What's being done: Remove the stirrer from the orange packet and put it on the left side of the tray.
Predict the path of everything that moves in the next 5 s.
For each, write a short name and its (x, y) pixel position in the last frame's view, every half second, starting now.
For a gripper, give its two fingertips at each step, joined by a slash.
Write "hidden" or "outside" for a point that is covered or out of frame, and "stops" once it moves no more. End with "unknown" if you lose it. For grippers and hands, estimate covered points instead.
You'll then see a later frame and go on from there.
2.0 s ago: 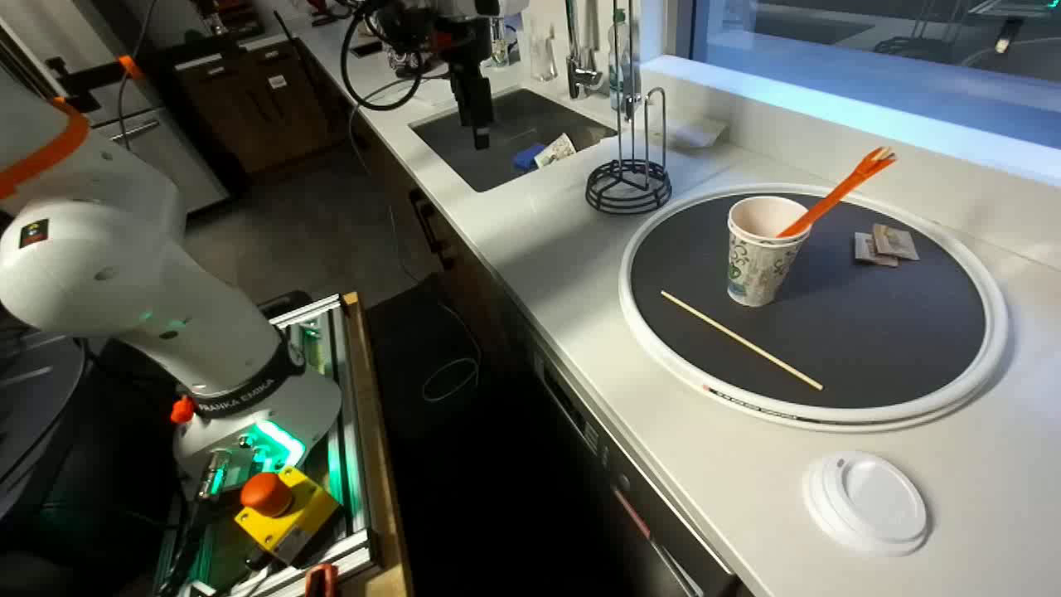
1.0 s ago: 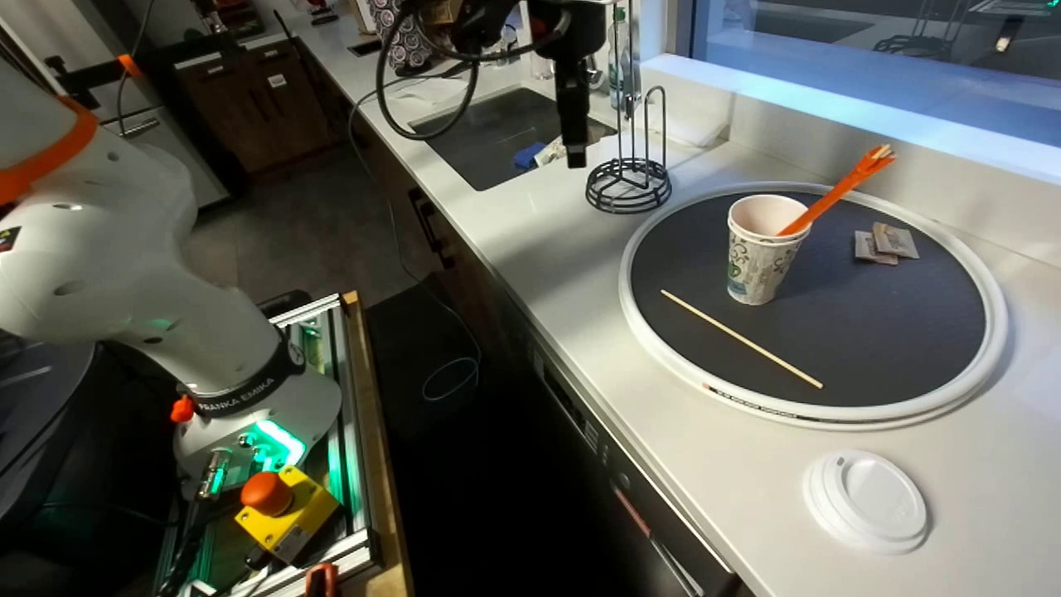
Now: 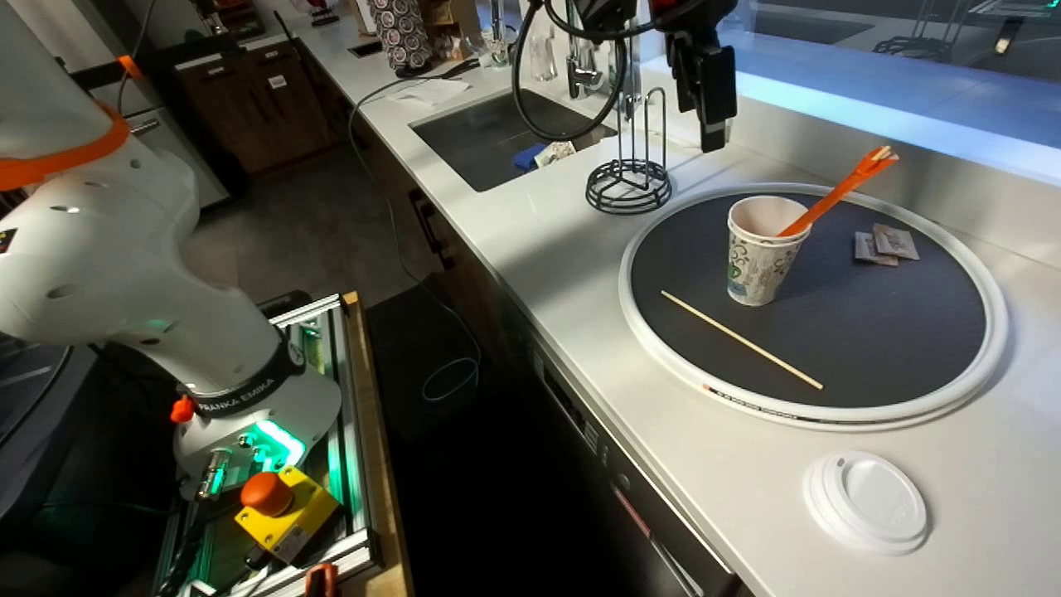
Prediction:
gripper: (713, 150)/(689, 114) (801, 165)/(766, 126) (872, 161)/(822, 124) (895, 161)/(847, 131) (900, 156)/(865, 137) (883, 149)/(882, 148) (892, 149)/(885, 145) (911, 160)/(866, 136) (908, 160)/(876, 142) (895, 156)/(891, 154) (901, 151)/(897, 148)

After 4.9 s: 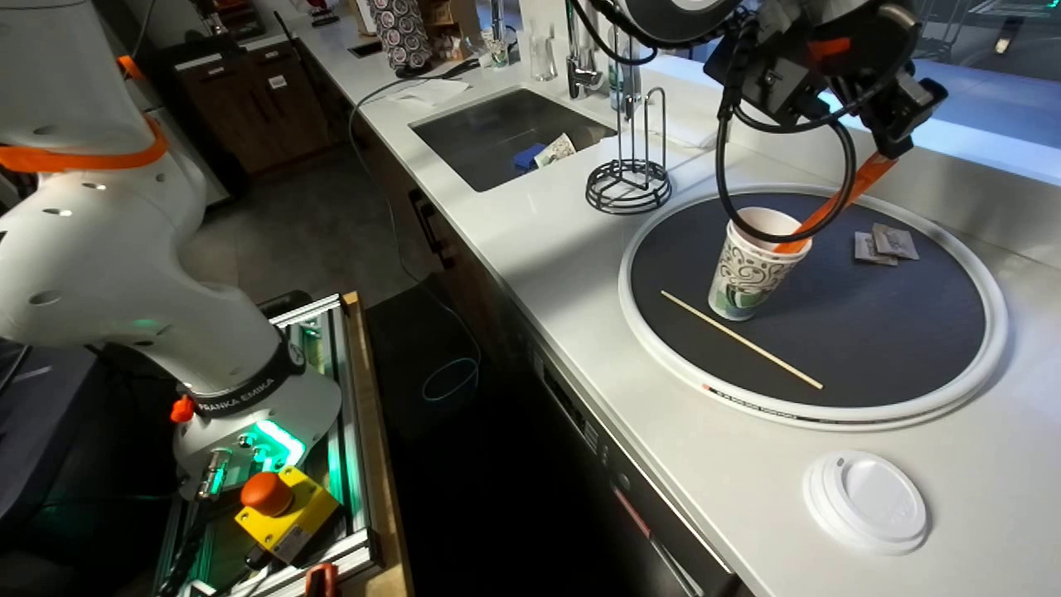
orange packet: (819, 219) (839, 194) (834, 173) (816, 154) (799, 134) (799, 142) (786, 185) (802, 176) (823, 160) (840, 114) (814, 99)
wooden stirrer: (826, 211) (847, 182) (842, 159) (824, 139) (806, 119) (807, 124) (810, 132) (828, 115) (848, 94) (866, 48) (841, 30)
gripper: (899, 154)/(894, 151) (923, 117)/(918, 115) (914, 57)/(909, 56) (884, 23)/(880, 22) (866, 20)/(861, 20) (870, 21)/(865, 20) (877, 20)/(872, 19) (880, 18)/(874, 17) outside outside outside

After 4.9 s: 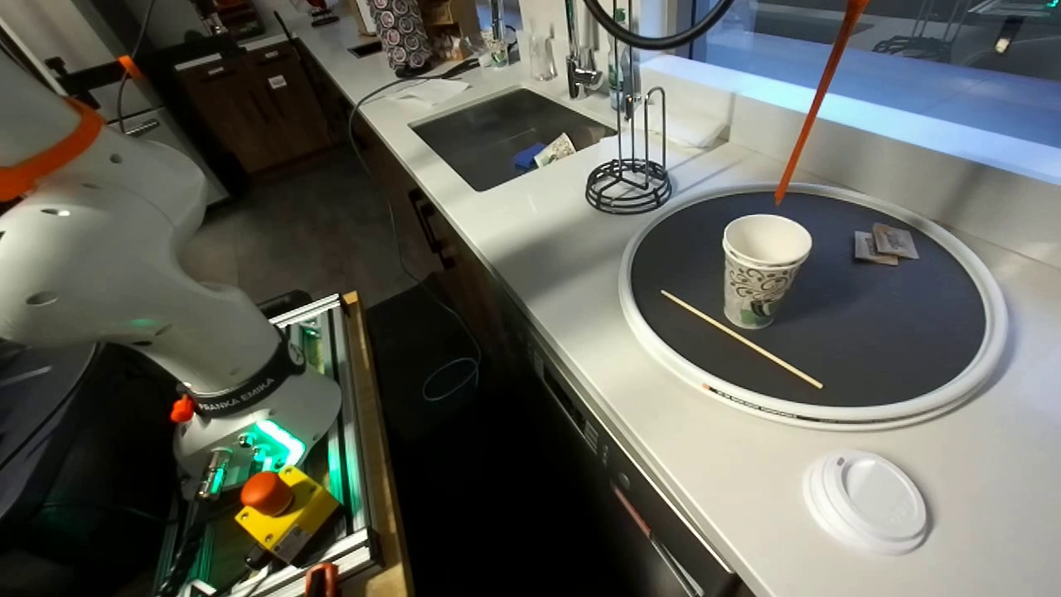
orange packet: (819, 93) (782, 138) (794, 99) (797, 88) (790, 100) (789, 108) (789, 103) (788, 100) (768, 98) (778, 84) (771, 91)
wooden stirrer: (846, 23) (810, 71) (821, 32) (824, 20) (819, 31) (818, 38) (819, 33) (818, 30) (801, 27) (810, 13) (802, 27)

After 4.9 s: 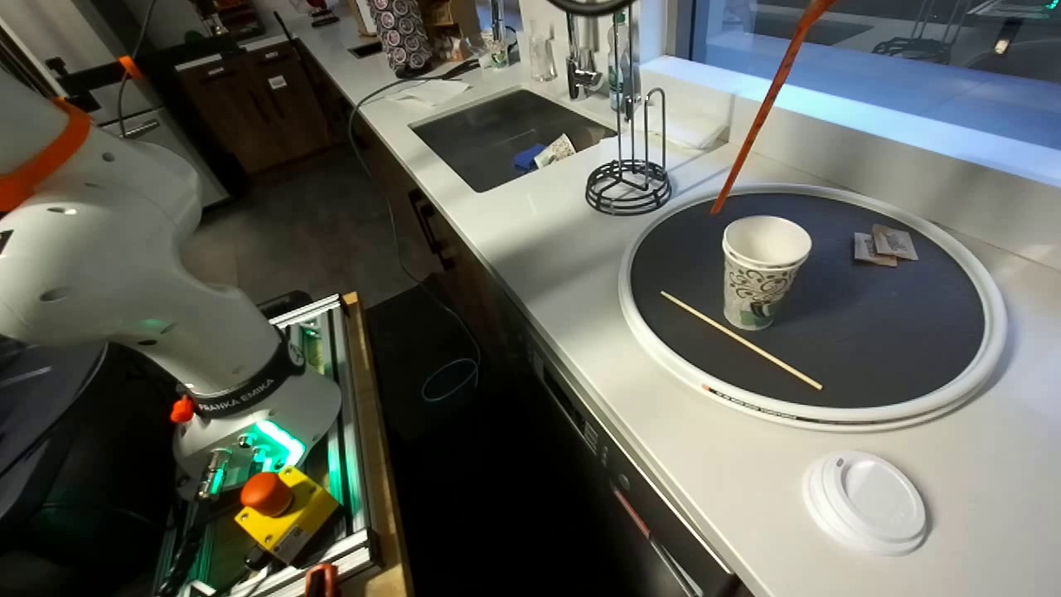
orange packet: (768, 100) (788, 45) (766, 118) (757, 203) (748, 288) (739, 368) stops
wooden stirrer: (802, 27) hidden (811, 28) (819, 29) (826, 30) (834, 32) (840, 39) (847, 46) (851, 86) (811, 92) (764, 93)

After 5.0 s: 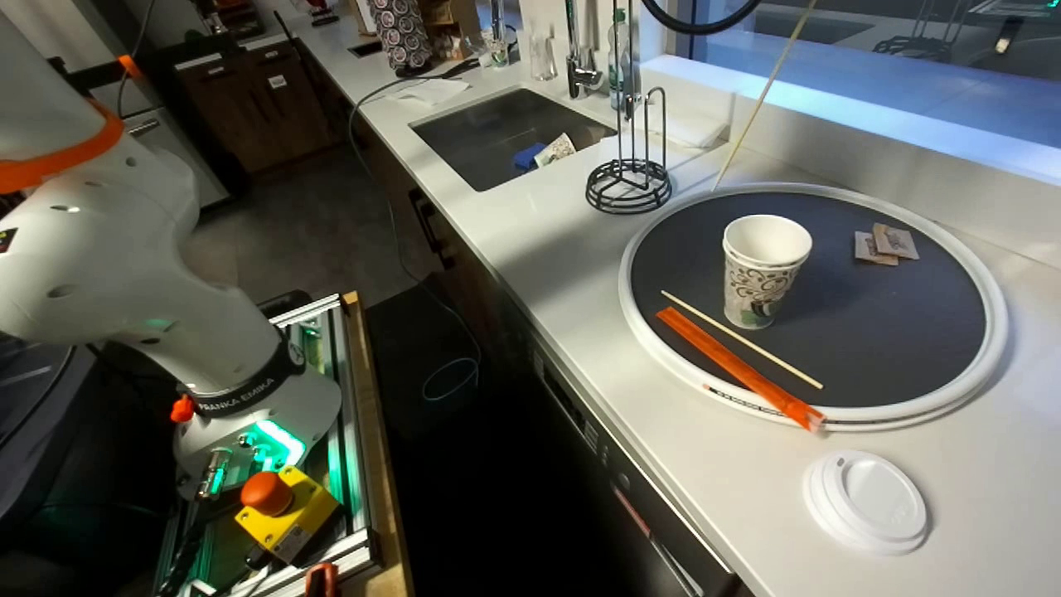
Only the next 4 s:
wooden stirrer: (764, 93) (714, 142) (704, 188) (706, 211) (702, 224) (704, 246) (747, 263) stops
gripper: outside (761, 43)/(756, 44) (736, 106)/(732, 107) (739, 135)/(735, 135) (738, 151)/(734, 151) (743, 162)/(727, 161) (764, 153)/(715, 151) (773, 130)/(713, 126) (763, 107)/(706, 97)

